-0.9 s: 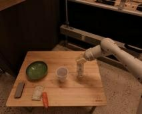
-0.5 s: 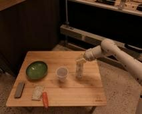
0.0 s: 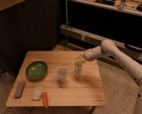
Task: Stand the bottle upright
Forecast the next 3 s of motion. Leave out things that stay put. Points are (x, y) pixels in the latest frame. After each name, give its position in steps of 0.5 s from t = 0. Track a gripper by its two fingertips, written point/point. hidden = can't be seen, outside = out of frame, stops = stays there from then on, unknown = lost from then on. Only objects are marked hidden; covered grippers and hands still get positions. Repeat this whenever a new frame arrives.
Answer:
clear plastic bottle: (78, 69) (79, 69) (80, 69) (80, 69) (81, 69) stops
robot's right gripper: (74, 62)/(74, 59) (75, 63)/(75, 58) (76, 63)/(76, 58) (76, 63)/(76, 58) (76, 63)/(76, 59) (77, 64)/(77, 58) (78, 65)/(78, 57)

